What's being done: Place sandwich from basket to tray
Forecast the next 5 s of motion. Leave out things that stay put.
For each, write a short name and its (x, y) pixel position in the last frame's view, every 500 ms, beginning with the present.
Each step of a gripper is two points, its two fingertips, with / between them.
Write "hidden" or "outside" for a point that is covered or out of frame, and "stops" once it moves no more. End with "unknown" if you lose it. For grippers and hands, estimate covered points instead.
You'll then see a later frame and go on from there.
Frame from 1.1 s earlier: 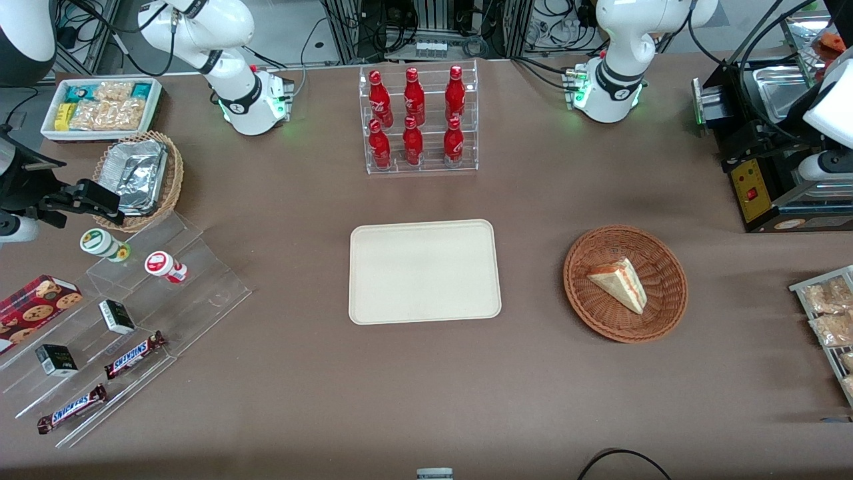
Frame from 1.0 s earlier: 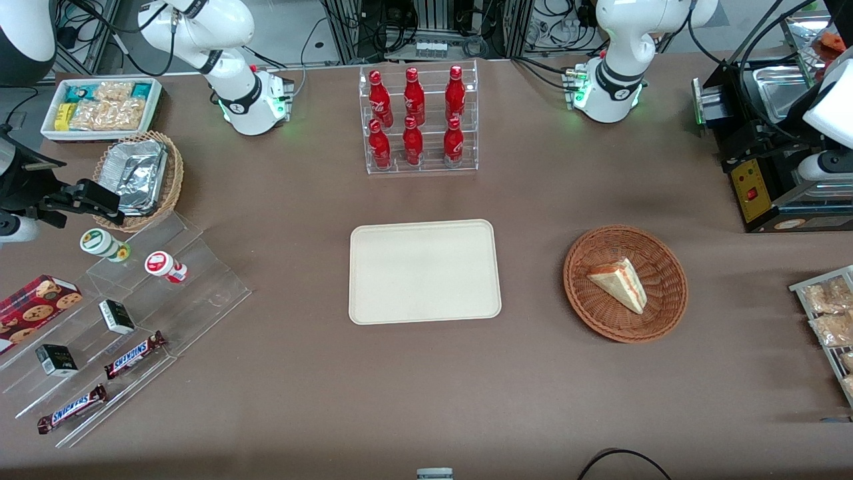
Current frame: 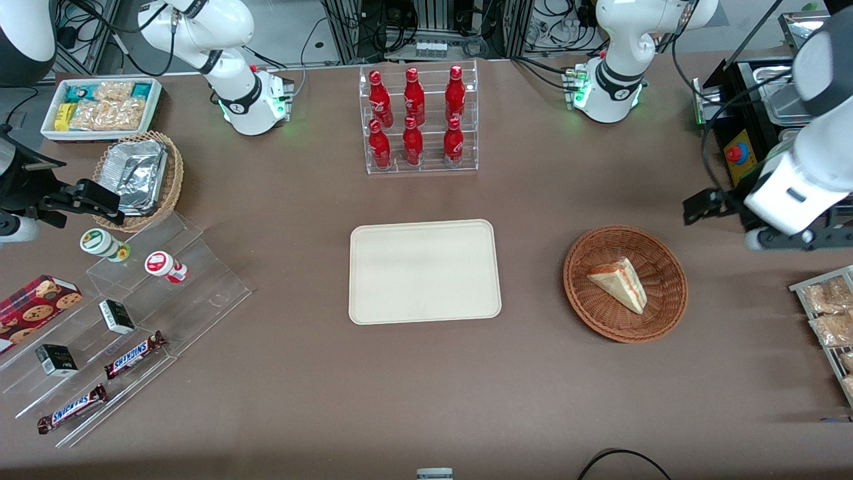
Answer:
triangular sandwich: (620, 284) (620, 284) (620, 284) (620, 284) (620, 284) (620, 284) (619, 282) (617, 279) (604, 276) (517, 278) (452, 274)
gripper: (687, 221)/(738, 219) (654, 257)/(696, 245) (636, 274)/(665, 252) (628, 276)/(652, 251) (615, 283)/(639, 259) (612, 283)/(635, 260) (608, 285)/(628, 264) (616, 281)/(625, 272) (601, 266)/(611, 259) (503, 258)/(514, 254) (437, 253)/(448, 252)

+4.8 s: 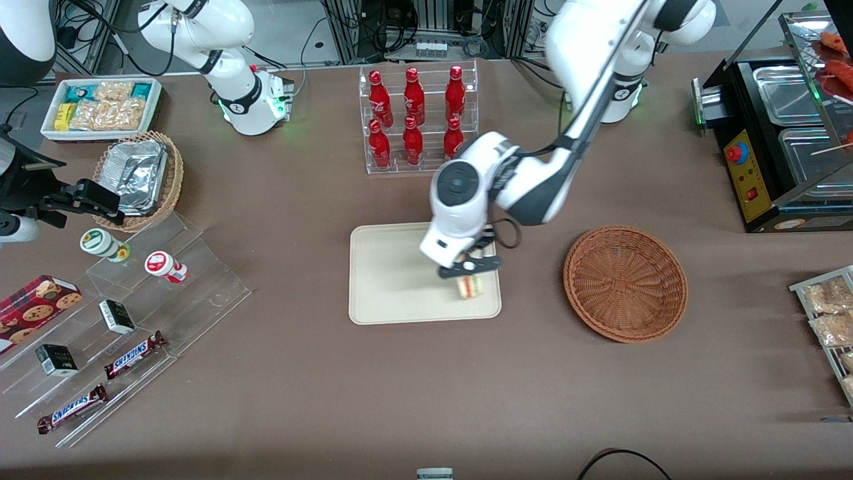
triangular sandwich: (467, 276) (430, 271) (420, 265) (416, 262) stops
gripper: (459, 255)/(470, 252) (422, 254)/(432, 253) (411, 248)/(420, 248) (401, 249)/(429, 248) (400, 259)/(438, 253) (475, 258)/(517, 241) (568, 224)/(612, 206) (660, 202)/(710, 189) (717, 200)/(771, 194) (710, 215)/(765, 210) (712, 211)/(767, 207)

